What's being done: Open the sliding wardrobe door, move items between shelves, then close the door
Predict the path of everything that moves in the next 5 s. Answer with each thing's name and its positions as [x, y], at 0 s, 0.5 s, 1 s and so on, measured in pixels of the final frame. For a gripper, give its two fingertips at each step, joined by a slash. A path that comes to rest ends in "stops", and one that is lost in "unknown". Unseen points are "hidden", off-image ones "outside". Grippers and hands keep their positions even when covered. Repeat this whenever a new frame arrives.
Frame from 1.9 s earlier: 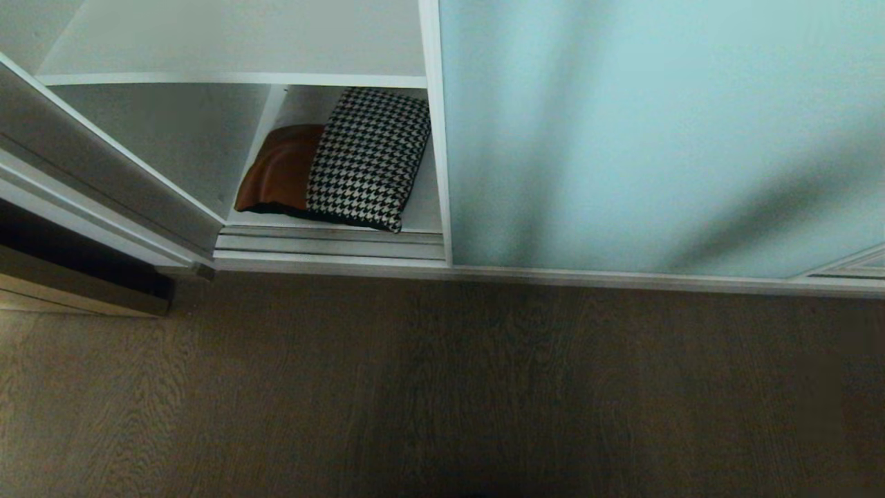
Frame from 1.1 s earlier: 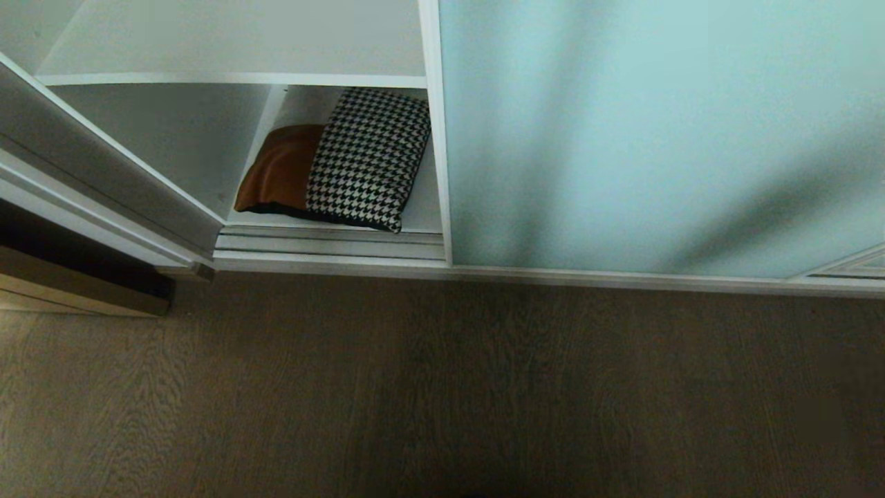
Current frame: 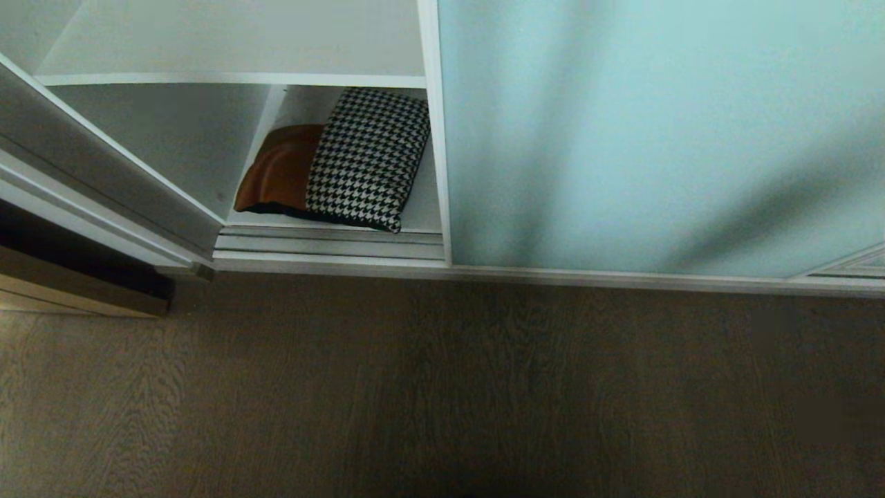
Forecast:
frosted glass sliding wardrobe door: [654, 138] [684, 140] [720, 147] [757, 157] [782, 165] [788, 169] stops

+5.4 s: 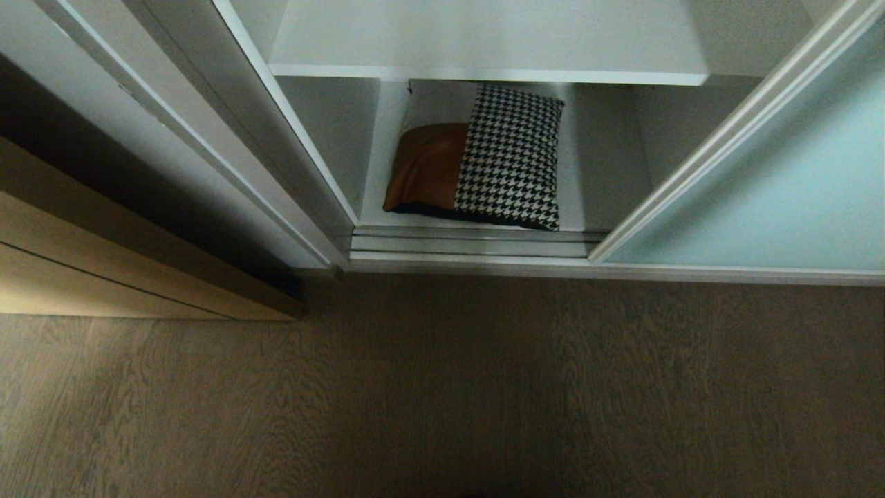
frosted glass sliding wardrobe door: [788, 169] [788, 169] [788, 169] [778, 164] [767, 158] [748, 150] [730, 143] [716, 139] stops
robot's right gripper: outside outside [875, 38]/[875, 39] [844, 47]/[845, 49] [787, 53]/[788, 54] [690, 57]/[690, 58] [695, 61]/[696, 62] [712, 53]/[713, 55] [835, 61]/[835, 62] outside outside

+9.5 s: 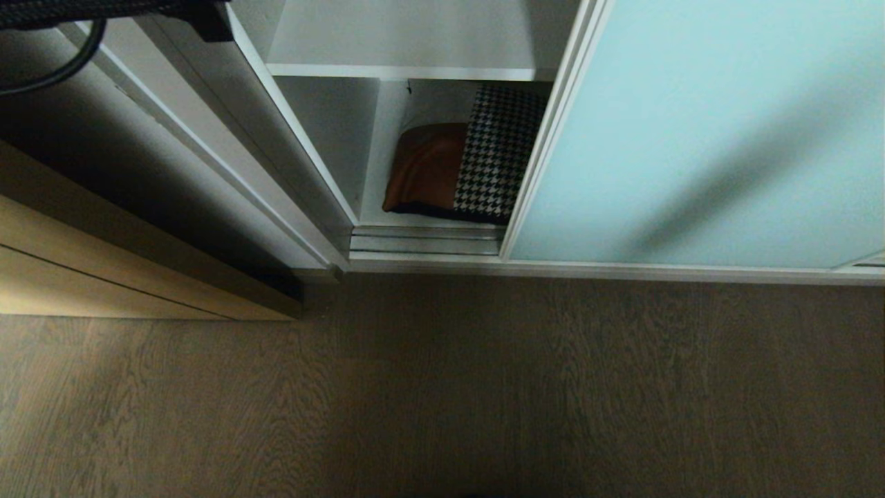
robot's left gripper: outside [549, 2]/[551, 0] [612, 52]/[614, 51] [612, 60]/[614, 59] [621, 77]/[623, 77] [604, 84]/[605, 83] [581, 90]/[583, 90] [543, 89]/[544, 89] [481, 69]/[482, 68] [556, 65]/[558, 64] [582, 111]/[584, 111]

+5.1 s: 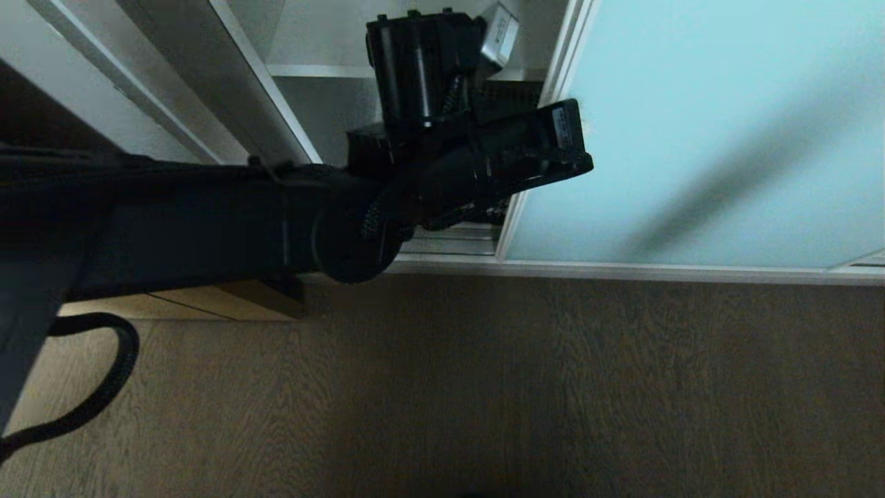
frosted glass sliding wardrobe door: [705, 138] [706, 138] [707, 138] [697, 135] [669, 131] [637, 127] [612, 123] [591, 120] [580, 119] stops
robot's left gripper: [585, 123]/[586, 123] [573, 133]/[574, 132] [560, 134]/[561, 134] [531, 124]/[532, 124] [476, 109]/[477, 109] [416, 79]/[418, 78] [364, 75]/[365, 75] [305, 68]/[306, 68] [259, 48]/[261, 48] [182, 15]/[183, 14] [305, 84]/[306, 84]

